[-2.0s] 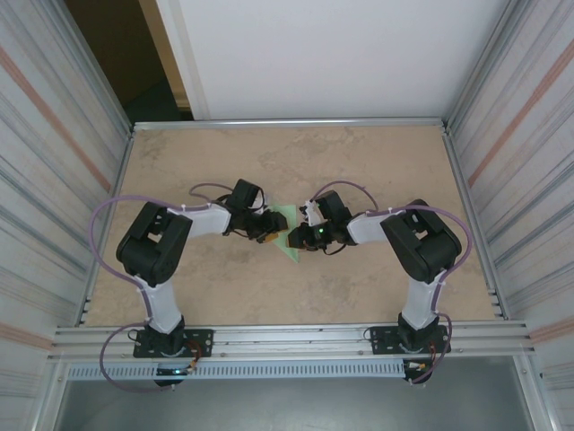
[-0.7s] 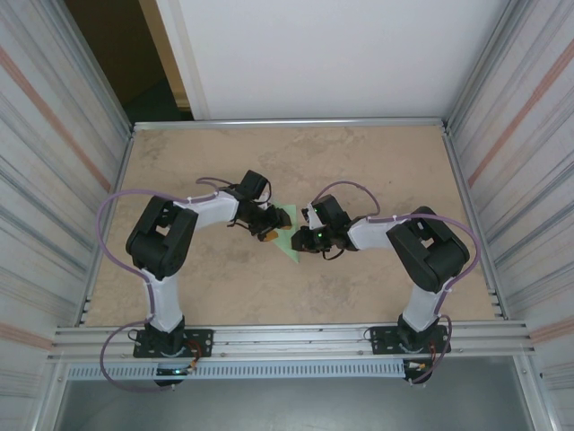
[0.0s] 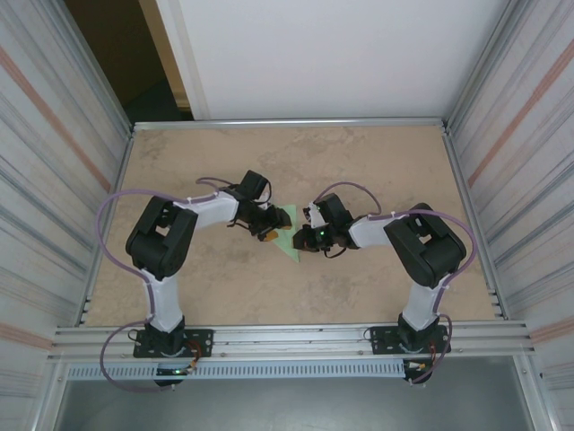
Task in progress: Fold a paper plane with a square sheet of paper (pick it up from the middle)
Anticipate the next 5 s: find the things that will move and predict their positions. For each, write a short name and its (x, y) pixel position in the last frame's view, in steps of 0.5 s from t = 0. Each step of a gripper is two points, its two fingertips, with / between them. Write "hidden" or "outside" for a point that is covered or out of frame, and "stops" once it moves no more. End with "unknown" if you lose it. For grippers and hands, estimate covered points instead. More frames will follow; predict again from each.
robot's left gripper: (277, 237)/(288, 230) (272, 226)/(282, 220) (280, 226)/(283, 224) (289, 227)/(291, 226) (290, 227)/(292, 226) (290, 227)/(292, 225) (287, 223)/(289, 221) (289, 224)/(291, 223) stops

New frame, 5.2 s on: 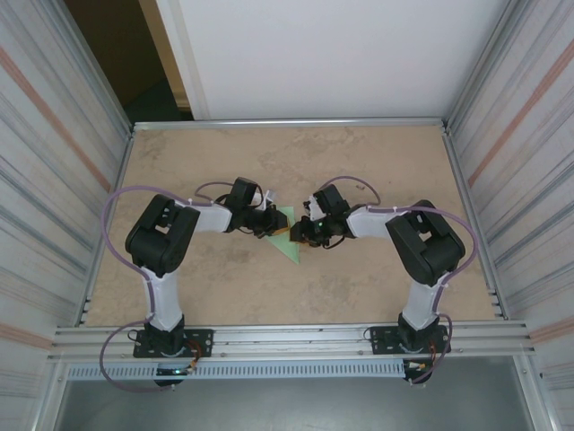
robot's left gripper: (289, 228)/(290, 227) (289, 228)/(290, 227) (289, 228)/(290, 227) (283, 226)/(284, 224) (278, 245)/(279, 244) (278, 246)/(279, 246) (278, 243)/(281, 241) (279, 243)/(288, 237) stops
robot's right gripper: (290, 238)/(295, 240) (287, 238)/(291, 239) (288, 237)/(289, 238) (289, 242)/(289, 242) (290, 245)/(290, 245) (289, 246)/(290, 246) (291, 248)/(291, 248) (291, 247)/(292, 247) (289, 246)/(294, 247) (298, 250)/(305, 251) (298, 248)/(302, 249)

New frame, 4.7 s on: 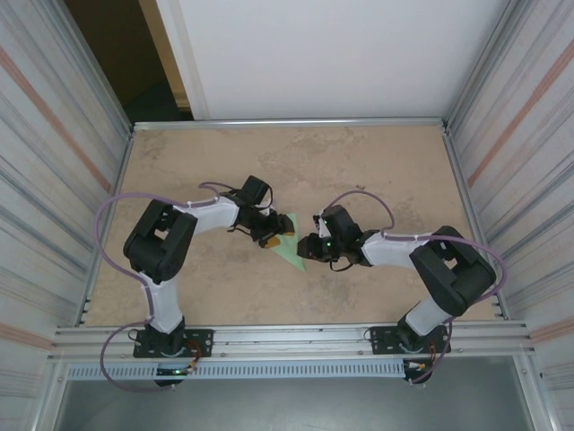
robot's left gripper: (279, 245)/(292, 237) (279, 246)/(292, 239) (279, 246)/(293, 239) (279, 246)/(293, 239) (279, 245)/(293, 238) (275, 236)/(290, 228) (284, 236)/(289, 233) (290, 239)/(293, 237) stops

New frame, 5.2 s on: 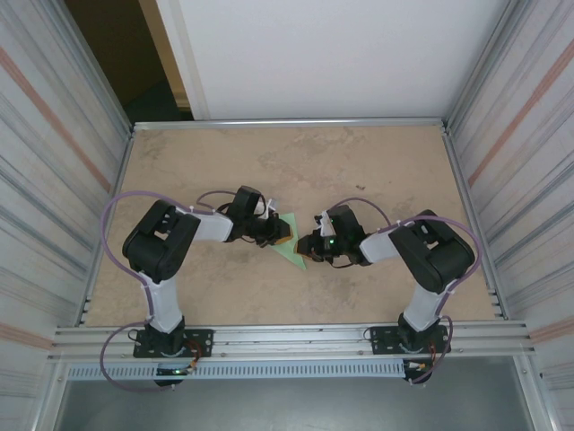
robot's right gripper: (295, 249)/(297, 251) (300, 257)/(304, 259) (302, 261)/(304, 262) (302, 262)/(303, 262) (302, 262)/(303, 262) (300, 260)/(304, 262) (304, 245)/(309, 247) (293, 250)/(294, 250) (295, 252)/(296, 253) (296, 252)/(297, 253) (301, 261)/(302, 261)

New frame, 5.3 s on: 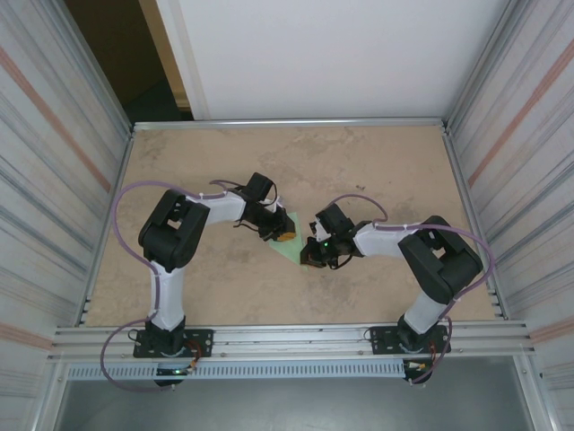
robot's left gripper: (292, 238)/(295, 237) (292, 238)/(295, 237) (292, 238)/(295, 237) (293, 238)/(295, 236) (294, 230)/(295, 230) (296, 245)/(296, 245) (280, 222)/(280, 222) (263, 203)/(264, 203) (283, 232)/(286, 230) (283, 235)/(284, 234) (282, 237)/(285, 236)
robot's right gripper: (300, 262)/(301, 262) (306, 269)/(307, 269) (297, 247)/(297, 247) (296, 252)/(296, 252) (299, 254)/(300, 254) (299, 255)/(300, 255) (300, 255)/(300, 255) (300, 255)/(301, 255) (302, 232)/(311, 235) (296, 245)/(303, 247) (293, 245)/(296, 245)

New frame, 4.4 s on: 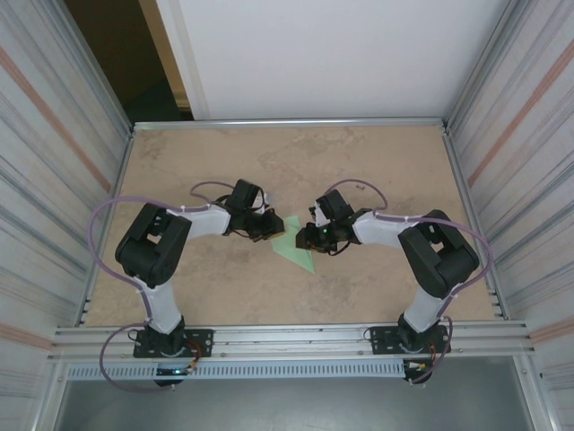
green folded paper: (291, 241) (291, 241) (291, 241) (288, 214) (285, 188) (286, 182) (281, 179) (271, 177) (247, 189) (254, 204) (260, 208)
robot's left gripper: (283, 232)/(285, 231) (282, 237)/(284, 236) (282, 237)/(285, 235) (273, 213)/(278, 209) (287, 205)/(290, 201) (290, 198)/(291, 197) (290, 198)/(291, 198) (279, 199)/(281, 199) (251, 209)/(253, 210) (254, 219)/(256, 221) (261, 222)/(267, 227)
robot's right gripper: (297, 245)/(304, 246) (292, 244)/(297, 245) (293, 245)/(294, 245) (295, 222)/(296, 222) (288, 190)/(288, 190) (286, 181)/(287, 182) (294, 171)/(298, 178) (329, 178)/(341, 185) (349, 187)/(364, 194) (352, 192)/(367, 200) (352, 193)/(367, 201)

